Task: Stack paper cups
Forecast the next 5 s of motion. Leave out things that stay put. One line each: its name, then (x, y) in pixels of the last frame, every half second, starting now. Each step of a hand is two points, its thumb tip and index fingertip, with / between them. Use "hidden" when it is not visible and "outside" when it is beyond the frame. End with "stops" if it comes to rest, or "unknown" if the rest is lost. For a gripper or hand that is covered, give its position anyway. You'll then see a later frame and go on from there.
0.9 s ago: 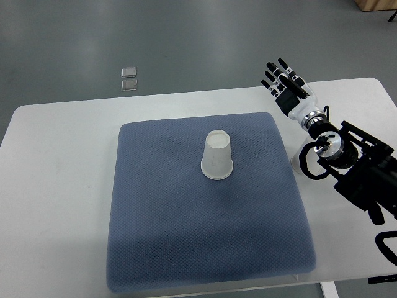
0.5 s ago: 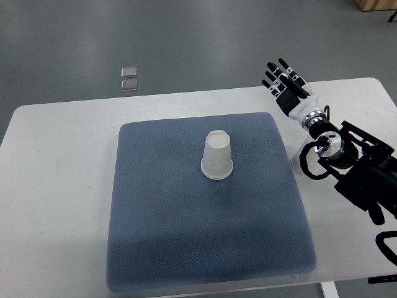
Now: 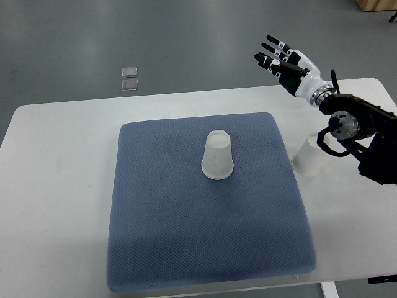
white paper cup: (310, 155) (310, 155) (310, 155) (310, 155) (310, 155) (310, 155) (310, 155) (310, 155) (309, 156) (321, 129) (330, 68)
five-fingered robot hand: (305, 73)/(268, 37) (313, 111)/(277, 82) (333, 110)/(294, 84) (345, 107)/(305, 82) (333, 125)/(302, 98) (322, 145)/(299, 116) (319, 159)/(299, 129) (319, 160)/(302, 136) (317, 157)/(304, 140) (329, 129)/(315, 113) (343, 64)/(322, 49)

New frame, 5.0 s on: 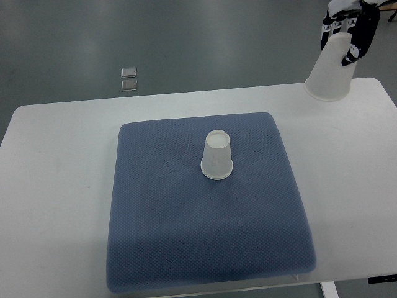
white paper cup: (331, 68) (257, 82) (210, 101) (211, 118) (218, 122) (219, 125) (218, 128) (217, 130) (217, 144) (217, 152) (217, 152)
five-fingered robot hand: (344, 64)/(323, 49) (267, 78)/(245, 63) (218, 97)/(197, 82) (218, 115)/(199, 101) (225, 120)/(207, 106) (226, 123)/(208, 109) (226, 126)/(208, 111) (226, 129)/(207, 113) (220, 116)/(202, 97) (217, 108)/(198, 88) outside

